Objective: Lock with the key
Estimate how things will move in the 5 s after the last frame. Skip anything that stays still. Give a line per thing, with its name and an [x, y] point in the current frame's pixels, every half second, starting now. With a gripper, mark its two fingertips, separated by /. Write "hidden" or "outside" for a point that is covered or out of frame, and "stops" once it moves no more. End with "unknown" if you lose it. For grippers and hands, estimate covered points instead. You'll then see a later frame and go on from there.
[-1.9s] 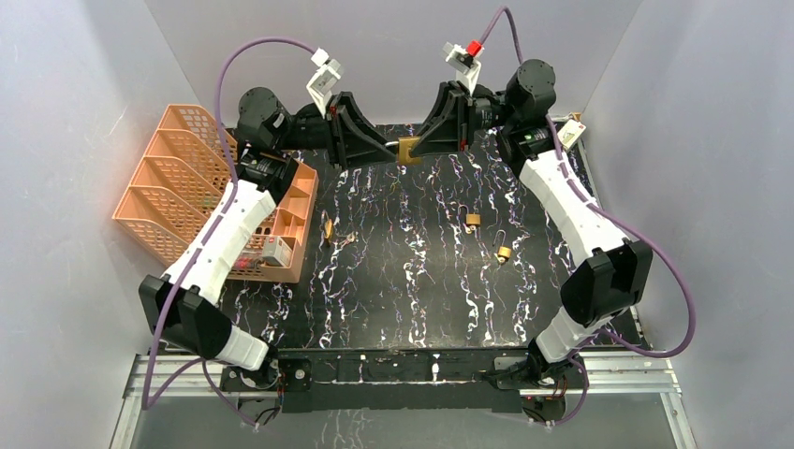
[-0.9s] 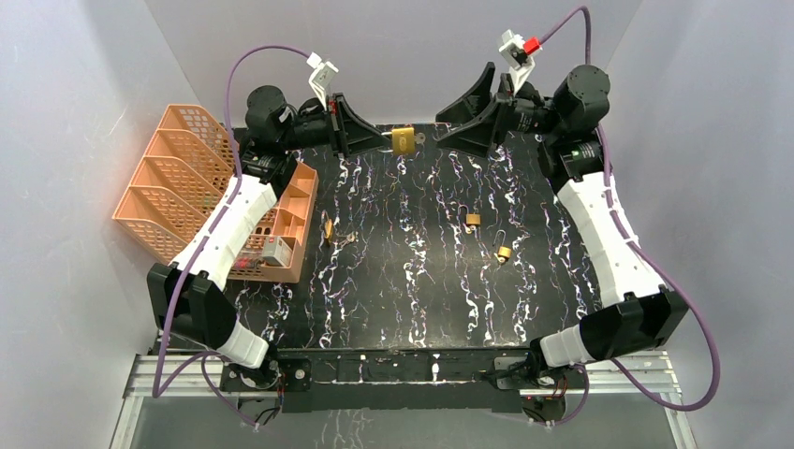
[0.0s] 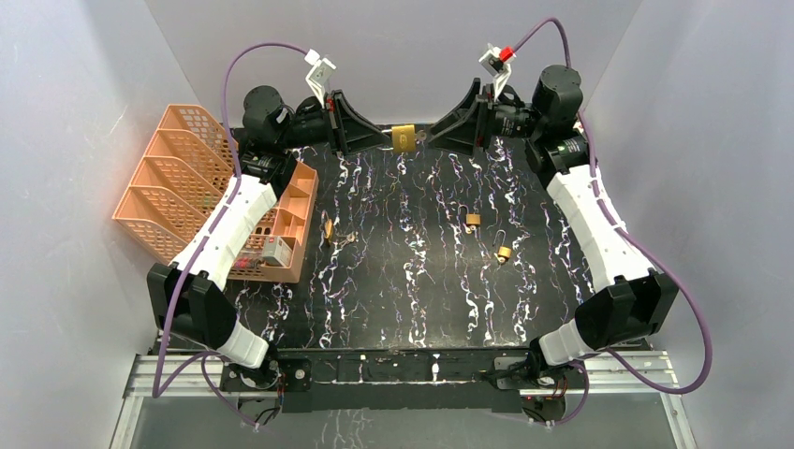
large brass padlock: [398, 139] [398, 140] [386, 143] [366, 175] [356, 215] [356, 228] stops
small silver key: [419, 138] [418, 138] [430, 139] [403, 160] hidden hidden hidden hidden hidden hidden hidden
robot's left gripper: [391, 137]/[391, 138] [391, 137]/[391, 138] [380, 141]/[380, 142] [355, 172]/[357, 172] [354, 222]/[357, 222] [359, 223]/[361, 223] [355, 232]/[357, 232] [357, 232]/[359, 232] [349, 233]/[365, 232] [348, 221]/[372, 221] [331, 196]/[365, 189]
robot's right gripper: [427, 142]/[428, 130] [418, 141]/[418, 134] [434, 139]/[434, 139] [403, 156]/[403, 156] [404, 204]/[404, 204] [384, 238]/[384, 238] [381, 236]/[381, 236] [378, 240]/[378, 240] [374, 238]/[374, 238] [369, 235]/[380, 239] [387, 219]/[412, 226]

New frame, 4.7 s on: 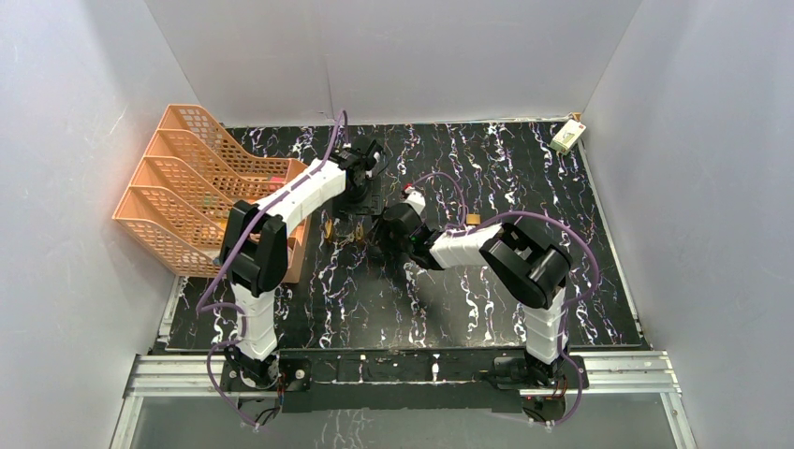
small brass padlock: [471, 218] [471, 218] [471, 218] [471, 218] [471, 218] [472, 219] [471, 219] [444, 203] [414, 189] [406, 193] [398, 196]
robot's left gripper: [348, 220]/[372, 220] [326, 188]/[361, 180] [318, 183]/[354, 176] [313, 186]/[349, 181] [315, 187]/[350, 181] [316, 188]/[351, 182] [314, 187]/[350, 182] [339, 189]/[367, 191] [370, 187]/[379, 196] [376, 189]/[379, 196] [380, 187]/[381, 191]
robot's right gripper: [368, 234]/[380, 239] [393, 212]/[419, 220] [468, 192]/[501, 201] [462, 215]/[490, 214] [462, 222]/[487, 220] [466, 221]/[485, 220] [464, 217]/[477, 216] [425, 191]/[434, 191] [408, 197]/[409, 199] [405, 196]/[404, 198] [396, 200]/[395, 202]

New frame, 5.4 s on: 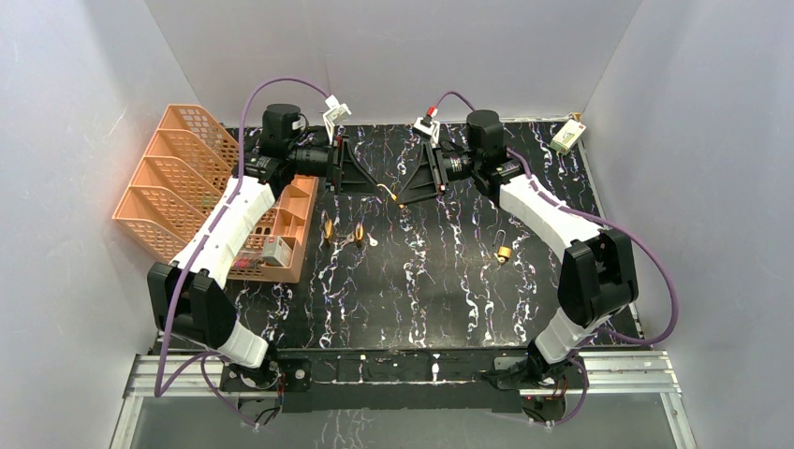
small brass padlock: [395, 197] [393, 196] [394, 187] [396, 156] [397, 144] stops
robot's left gripper: [381, 188]/[381, 191] [382, 191]/[382, 192] [383, 188]/[383, 189] [385, 163]/[385, 163] [383, 143]/[384, 144] [382, 135]/[382, 136] stops
robot's right gripper: [395, 200]/[395, 202] [395, 200]/[394, 202] [400, 180]/[398, 183] [414, 160]/[431, 152] [417, 174]/[428, 148] [409, 172]/[416, 140] [400, 172]/[405, 140] [400, 169]/[404, 140] [401, 165]/[403, 144] [396, 154]/[397, 142] [395, 148]/[395, 141]

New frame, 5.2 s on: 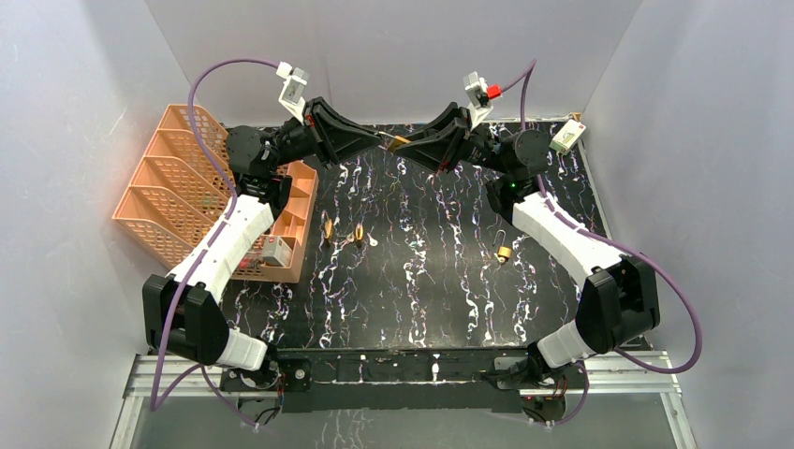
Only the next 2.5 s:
robot's left gripper: [381, 136]/[381, 137] [381, 136]/[381, 138] [381, 134]/[380, 147] [371, 129]/[366, 148] [384, 153]/[380, 161] [386, 156]/[384, 161]
robot's right gripper: [395, 148]/[395, 141] [394, 146]/[394, 145] [396, 151]/[396, 150] [411, 156]/[411, 155] stops

